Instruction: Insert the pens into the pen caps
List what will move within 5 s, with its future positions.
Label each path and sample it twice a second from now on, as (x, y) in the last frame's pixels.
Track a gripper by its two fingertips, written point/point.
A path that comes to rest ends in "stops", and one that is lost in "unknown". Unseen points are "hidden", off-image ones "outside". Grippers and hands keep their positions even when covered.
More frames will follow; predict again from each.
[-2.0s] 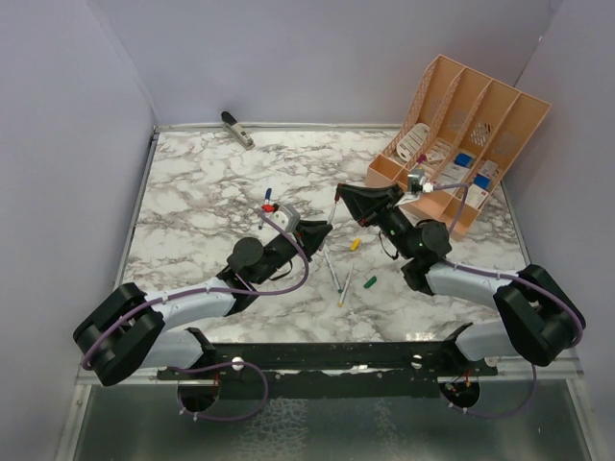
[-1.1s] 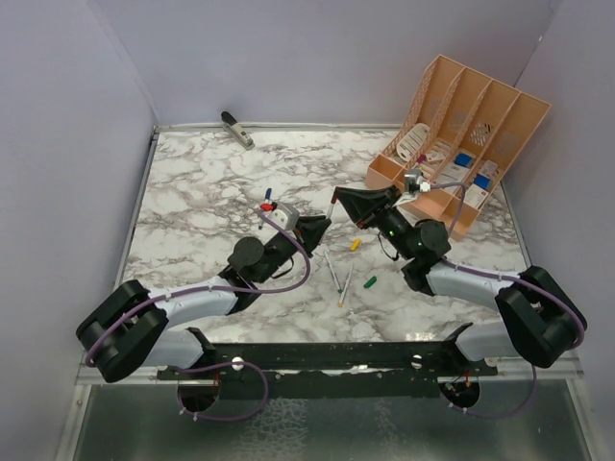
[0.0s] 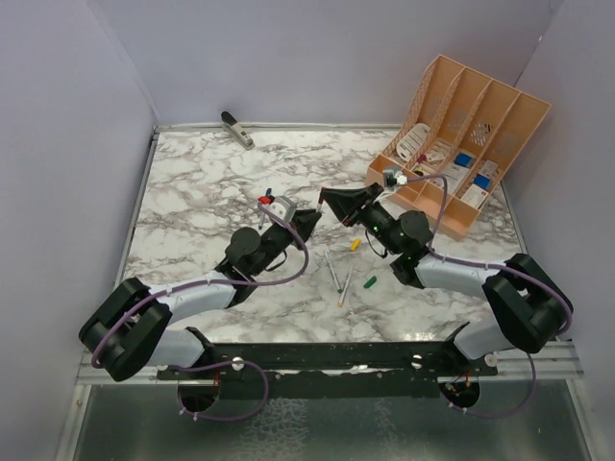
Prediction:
white pen with red tip: (316, 213) (307, 208) (298, 198) (295, 197) (292, 218) (288, 216) (284, 214) stops
red pen cap: (321, 197) (310, 192) (300, 182) (297, 180) (297, 200) (294, 199) (290, 196) stops
robot's left gripper: (317, 208)/(319, 210) (307, 207)/(309, 208) (296, 196)/(298, 197) (289, 197)/(291, 197) (294, 215)/(295, 216) (289, 211)/(291, 211) (282, 207)/(288, 208) (279, 208)/(288, 209) (313, 241)/(323, 245) (318, 259)/(332, 266) (327, 256)/(342, 263)
robot's right gripper: (321, 194)/(323, 193) (312, 202)/(313, 201) (306, 224)/(307, 223) (340, 198)/(342, 198) (350, 196)/(351, 195) (350, 199)/(351, 199) (349, 204)/(351, 204) (355, 207)/(357, 207) (358, 228)/(375, 228) (380, 239)/(386, 240) (387, 248)/(391, 249)

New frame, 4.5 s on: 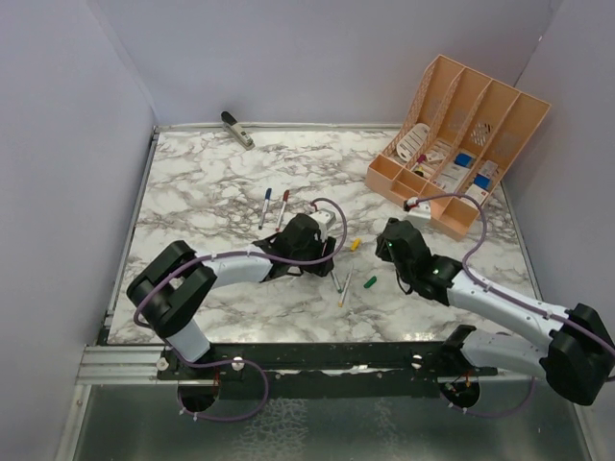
white pen with green tip: (332, 272) (334, 272) (335, 272) (337, 272) (335, 271) (332, 270) (331, 270) (329, 269) (326, 269) (320, 266) (317, 267)
robot's left gripper: (318, 259)/(332, 265) (326, 256)/(342, 263) (330, 257)/(345, 265) (334, 255)/(349, 264) (340, 252)/(353, 263) (332, 256)/(346, 267) (325, 260)/(340, 271) (325, 261)/(338, 270) (323, 266)/(331, 271) (324, 267)/(325, 268) (324, 265)/(326, 266)
robot's right gripper: (379, 237)/(386, 238) (387, 248)/(392, 249) (383, 270)/(385, 270) (374, 281)/(381, 282) (369, 281)/(379, 283) (364, 276)/(374, 279) (363, 277)/(373, 279) (357, 278)/(367, 280) (362, 280)/(367, 281) (362, 279)/(366, 280) (379, 273)/(382, 274)

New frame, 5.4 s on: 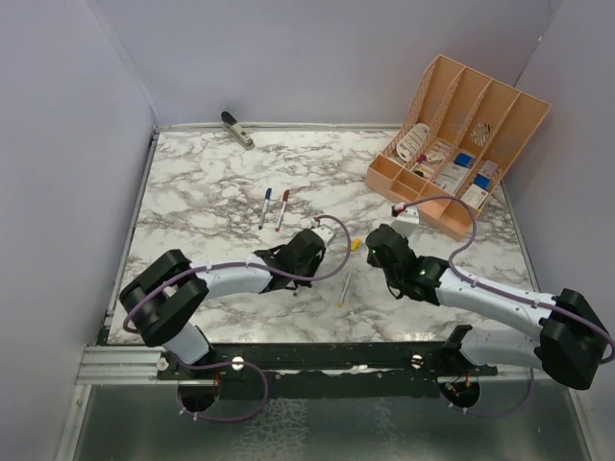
white pen with green tip: (307, 275) (308, 263) (318, 250) (326, 240) (330, 238) (331, 238) (331, 238) (331, 238) (327, 237) (325, 234) (311, 206)
green pen cap: hidden (367, 215) (355, 206) (346, 205) (347, 205) (345, 207) (343, 208) (342, 209) (337, 214) (330, 214) (312, 188)
robot's left gripper: (311, 272)/(313, 273) (312, 253)/(313, 254) (324, 245)/(325, 246) (330, 239)/(331, 240) (332, 237)/(333, 239) (333, 236)/(334, 238) (334, 236)/(335, 237) (333, 235)/(334, 237) (330, 231)/(331, 232) (327, 228)/(328, 229) (313, 204)/(315, 205)
robot's right gripper: (372, 243)/(375, 244) (367, 212)/(370, 213) (350, 199)/(352, 198) (347, 203)/(348, 201) (348, 203)/(349, 202) (345, 207)/(347, 205) (346, 206)/(347, 205) (343, 208)/(344, 207) (337, 214)/(338, 213) (329, 215)/(331, 214) (320, 242)/(321, 242)

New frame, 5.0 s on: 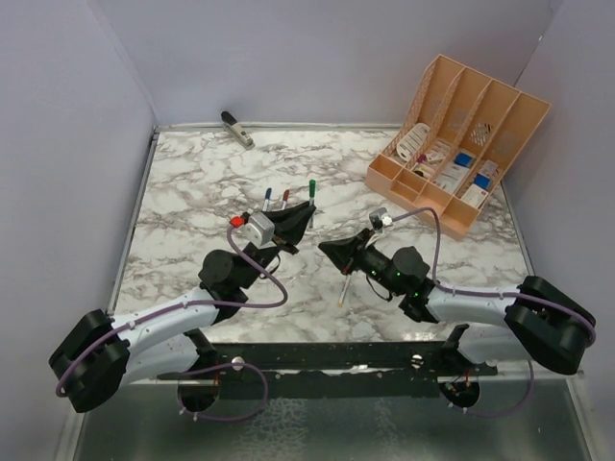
green pen cap: (312, 188) (315, 192) (317, 196) stops
robot's left gripper: (313, 204)/(314, 205) (314, 191)/(316, 192) (317, 213)/(318, 214) (313, 213)/(314, 213) (306, 208)/(317, 211) (299, 201)/(311, 204) (324, 234)/(328, 236) (342, 257)/(342, 257) (352, 276)/(354, 278) (346, 273)/(353, 279) (345, 279)/(352, 285)
robot's right gripper: (320, 243)/(321, 242) (337, 227)/(338, 227) (360, 213)/(361, 213) (359, 216)/(360, 216) (358, 216)/(359, 216) (351, 218)/(371, 216) (365, 214)/(370, 214) (385, 207)/(386, 207) (380, 212)/(383, 213) stops

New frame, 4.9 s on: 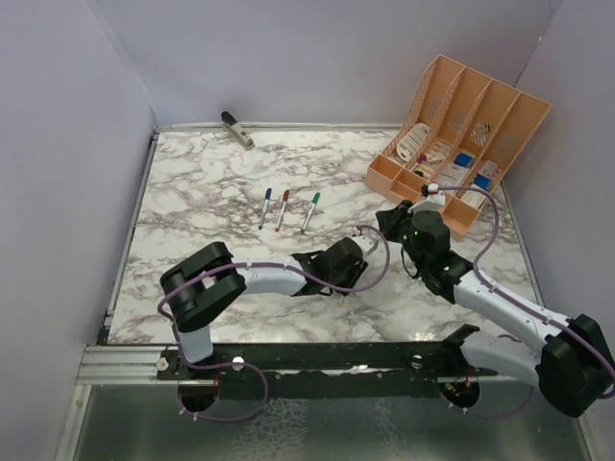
white pen with yellow tip: (346, 286) (339, 278) (323, 271) (300, 261) hidden hidden hidden hidden hidden (303, 254) (314, 247)
robot's left gripper: (347, 279)/(354, 285) (343, 280)/(344, 281) (315, 268)/(315, 268) (295, 252)/(296, 253) (289, 254)/(290, 255) (289, 252)/(290, 252) (285, 252)/(286, 252) (285, 253)/(286, 253) (285, 253)/(286, 253) (299, 253)/(300, 253) (320, 243)/(321, 243)
robot's right gripper: (379, 212)/(380, 212) (379, 213)/(380, 213) (367, 232)/(369, 232) (352, 228)/(364, 231) (351, 234)/(363, 238) (354, 240)/(367, 244) (353, 242)/(360, 245) (351, 240)/(358, 243) (354, 240)/(355, 240) (360, 236)/(362, 236) (356, 201)/(357, 201)

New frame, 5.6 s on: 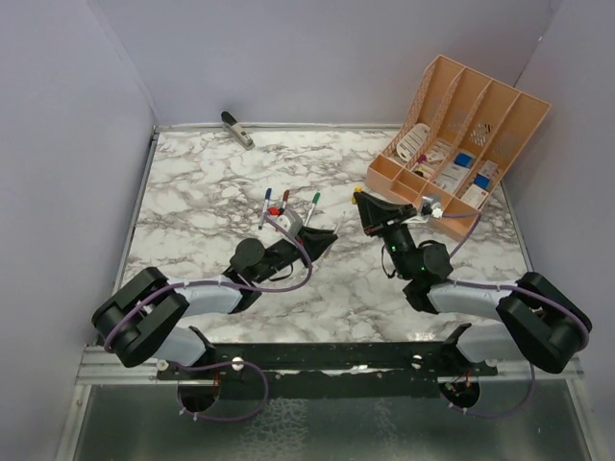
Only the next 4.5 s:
yellow pen cap: (357, 195) (347, 202) stops
robot's right gripper: (357, 192)/(358, 192) (346, 201)/(348, 201) (348, 200)/(350, 199) (351, 197)/(352, 197) (349, 199)/(350, 198) (349, 199)/(350, 199) (348, 200)/(349, 200) (348, 203)/(349, 202) stops

